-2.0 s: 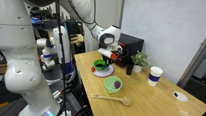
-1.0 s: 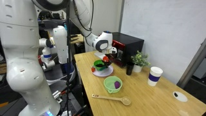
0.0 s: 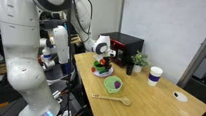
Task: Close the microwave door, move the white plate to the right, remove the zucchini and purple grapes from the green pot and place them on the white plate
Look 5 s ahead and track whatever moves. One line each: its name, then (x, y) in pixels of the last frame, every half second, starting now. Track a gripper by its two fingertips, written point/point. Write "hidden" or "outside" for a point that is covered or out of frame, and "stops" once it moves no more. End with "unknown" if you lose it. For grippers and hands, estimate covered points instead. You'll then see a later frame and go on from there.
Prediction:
gripper: (108, 71)/(106, 70) (106, 72)/(105, 71) (106, 72)/(104, 71) (108, 73)/(104, 70) (111, 72)/(107, 68) (113, 66)/(107, 62) (114, 63)/(107, 59) (116, 63)/(107, 61) (114, 61)/(104, 60) (112, 65)/(102, 64) (117, 72)/(106, 71)

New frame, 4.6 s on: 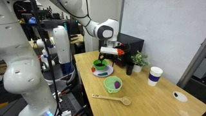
gripper: (112, 66)/(102, 65) (117, 72)/(106, 71) (117, 72)/(106, 72) (117, 73)/(106, 72) (118, 75)/(108, 76) (117, 77)/(107, 78) (116, 78)/(106, 80) (116, 80)/(107, 83) (117, 81)/(109, 83) (119, 81)/(110, 83) (119, 82)/(111, 84)

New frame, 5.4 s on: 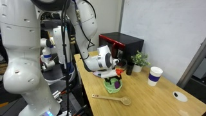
purple toy grapes: (117, 85) (117, 85) (116, 85) (115, 85) (114, 85) (116, 82) (117, 76) (118, 67) (114, 65) (110, 64) (108, 65)
gripper: (119, 82)/(111, 84) (119, 84)/(111, 85) (118, 85)/(111, 86) (117, 86)/(111, 87) (117, 86)/(112, 87) (118, 85)/(114, 85) (120, 78)/(116, 79) (121, 69)/(116, 69) (116, 68)/(111, 67) (111, 67)/(107, 65) (109, 68)/(105, 67)

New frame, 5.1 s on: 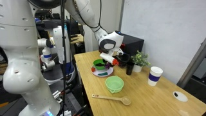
purple toy grapes: (108, 65) (107, 67) (107, 68) (106, 70) (106, 71) stops
gripper: (109, 69)/(105, 67) (108, 70)/(105, 68) (107, 70)/(104, 68) (107, 72)/(104, 70) (107, 73)/(104, 71) (107, 73)/(104, 71) (108, 72)/(105, 70) (108, 72)/(105, 70) stops

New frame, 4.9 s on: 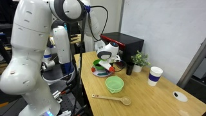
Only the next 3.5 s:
gripper: (109, 72)/(106, 71) (110, 73)/(106, 70) (112, 71)/(107, 68) (116, 69)/(111, 66) (119, 67)/(113, 64) (116, 61)/(107, 58) (113, 55)/(102, 53) (107, 52)/(97, 49)

